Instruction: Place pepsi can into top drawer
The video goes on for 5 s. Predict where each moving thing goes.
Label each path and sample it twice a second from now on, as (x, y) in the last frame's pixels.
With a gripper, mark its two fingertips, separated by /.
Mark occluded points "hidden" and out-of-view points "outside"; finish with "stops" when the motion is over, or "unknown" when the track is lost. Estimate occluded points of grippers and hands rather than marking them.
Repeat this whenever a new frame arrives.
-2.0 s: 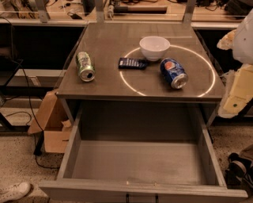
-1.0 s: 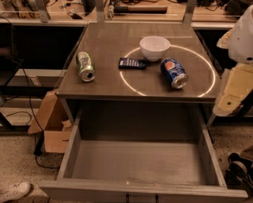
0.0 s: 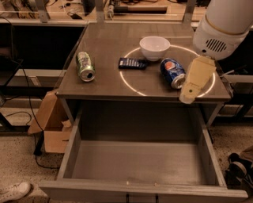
blue pepsi can: (174, 73) (174, 73) (174, 73) (174, 73) (174, 73) (174, 73) (174, 73) (174, 73) (173, 75) (172, 77) (171, 79)
robot gripper with yellow fingers: (186, 101)/(196, 42) (180, 100)/(191, 44) (176, 100)/(187, 49) (175, 94)/(186, 45) (173, 86)/(186, 41) (170, 79)/(184, 38) (163, 76)/(179, 37) (154, 80)/(169, 43) (152, 81)/(166, 50) (154, 80)/(166, 58) (157, 79)/(166, 66)

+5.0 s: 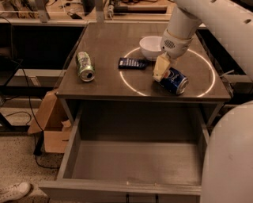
blue pepsi can: (171, 79) (171, 80) (170, 80) (178, 67) (177, 67) (182, 69) (200, 76) (196, 75) (196, 89) (197, 106) (197, 116)
robot gripper with yellow fingers: (157, 79)/(166, 66) (156, 80)/(165, 67) (155, 80)/(164, 67) (163, 66)/(173, 52) (162, 65)/(172, 52) (167, 67)/(177, 54) (182, 73)/(194, 59) (179, 72)/(191, 57) (178, 85)/(192, 71) (178, 101)/(193, 87) (178, 111)/(194, 98)

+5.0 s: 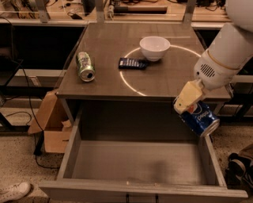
blue pepsi can: (197, 116) (189, 130) (181, 138) (175, 142) (165, 145) (161, 145) (159, 146) (154, 157) (147, 165) stops
robot gripper with yellow fingers: (178, 111)/(194, 98) (170, 125)/(187, 112) (163, 132)/(180, 121) (159, 135)/(177, 125) (151, 137)/(171, 129) (148, 137)/(168, 130) (147, 137)/(166, 132) (143, 148)/(162, 144) (137, 155)/(156, 153) stops

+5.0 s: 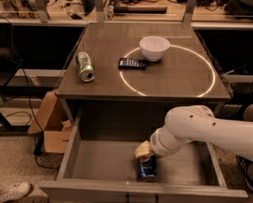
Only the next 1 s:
blue pepsi can: (147, 165) (151, 165) (155, 166)
robot gripper with yellow fingers: (137, 156)/(156, 153) (135, 155)/(163, 153) (128, 152)/(176, 155)

